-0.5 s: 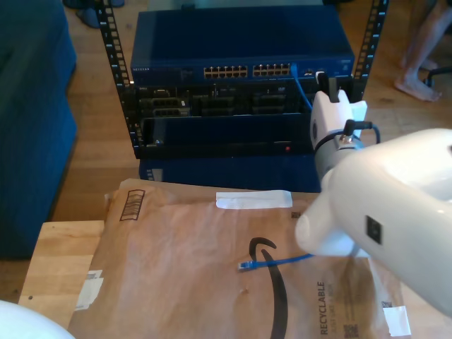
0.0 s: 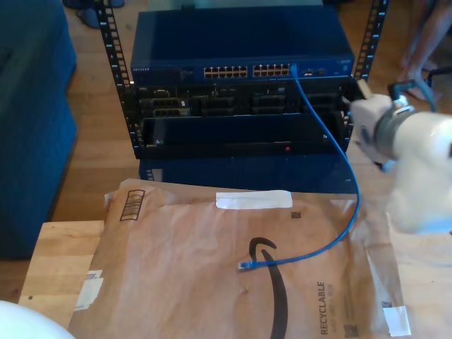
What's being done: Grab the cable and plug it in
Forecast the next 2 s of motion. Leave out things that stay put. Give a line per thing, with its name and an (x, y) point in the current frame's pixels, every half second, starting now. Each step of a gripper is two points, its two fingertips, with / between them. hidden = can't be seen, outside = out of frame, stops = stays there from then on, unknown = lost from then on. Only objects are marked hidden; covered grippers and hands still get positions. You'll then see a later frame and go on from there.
robot's right gripper: (354, 106)/(368, 145) outside outside outside outside

